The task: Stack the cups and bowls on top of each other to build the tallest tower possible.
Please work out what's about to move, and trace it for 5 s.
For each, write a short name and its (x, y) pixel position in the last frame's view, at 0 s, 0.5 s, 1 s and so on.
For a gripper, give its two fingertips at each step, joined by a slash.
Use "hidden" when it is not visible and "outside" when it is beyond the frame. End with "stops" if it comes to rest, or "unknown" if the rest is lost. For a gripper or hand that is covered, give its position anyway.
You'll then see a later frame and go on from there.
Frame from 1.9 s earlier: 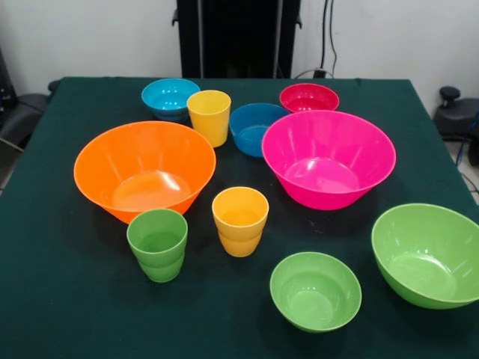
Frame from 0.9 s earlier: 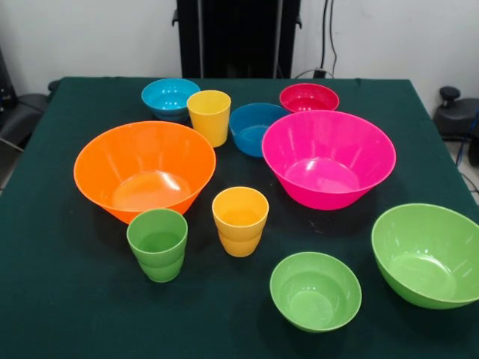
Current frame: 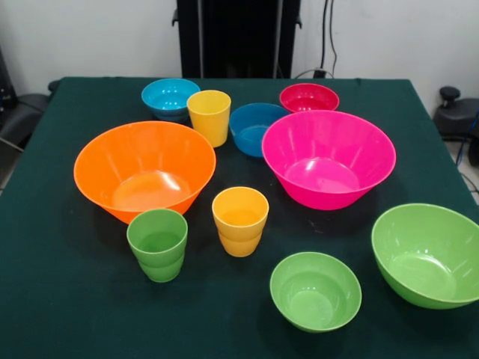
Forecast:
gripper: outside outside outside (366, 14)/(339, 12) (365, 24)/(338, 22) (360, 33)/(333, 30) (357, 42)/(330, 39) (354, 52)/(327, 47) (348, 60)/(319, 54) (350, 68)/(320, 61) (353, 79)/(320, 71)

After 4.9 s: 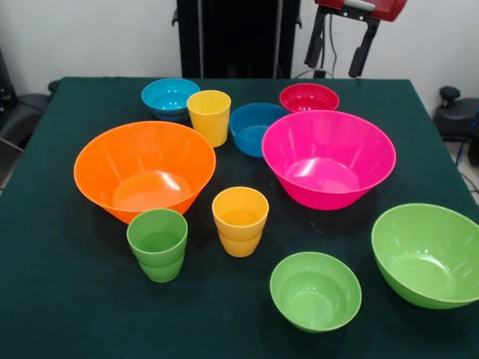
gripper: (352, 77)/(320, 69) (357, 89)/(323, 81) (357, 96)/(322, 88) (332, 99)/(295, 89) (290, 100)/(252, 89) (265, 95)/(227, 83) (266, 96)/(226, 83) (271, 119)/(227, 105) (272, 134)/(227, 120) (271, 150)/(224, 134) (287, 176)/(238, 161)

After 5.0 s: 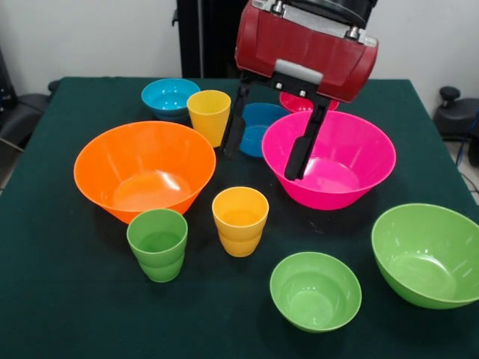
gripper: (287, 176)/(238, 161) (313, 180)/(267, 166) (324, 179)/(278, 165) (322, 179)/(277, 165) (324, 185)/(276, 170) (327, 190)/(277, 175) (322, 192)/(272, 177) (311, 190)/(264, 176) (293, 179)/(250, 166) (280, 172)/(237, 159) (265, 176)/(223, 162)

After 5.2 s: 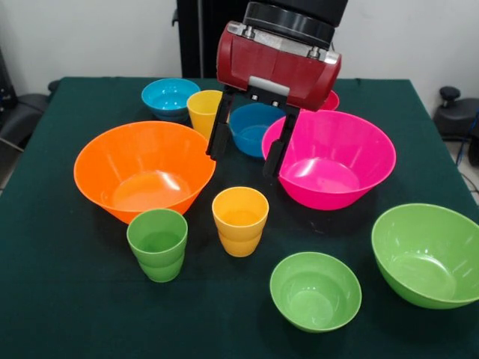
gripper: (266, 177)/(225, 163) (269, 180)/(228, 167) (271, 187)/(230, 173) (274, 193)/(231, 180) (277, 210)/(236, 197) (285, 226)/(247, 214) (303, 224)/(265, 212) (304, 224)/(265, 211) (296, 175)/(260, 163) (303, 139)/(269, 127) (305, 132)/(271, 120)

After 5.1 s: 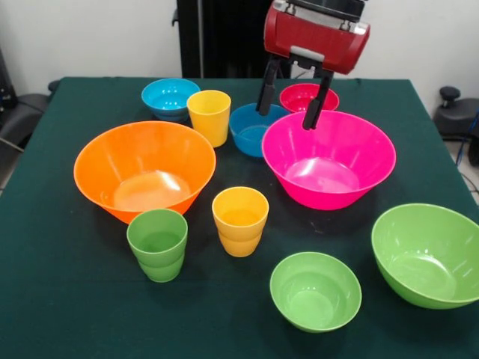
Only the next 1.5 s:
gripper: (305, 130)/(271, 118) (288, 125)/(255, 113) (278, 127)/(245, 115) (277, 136)/(244, 125)

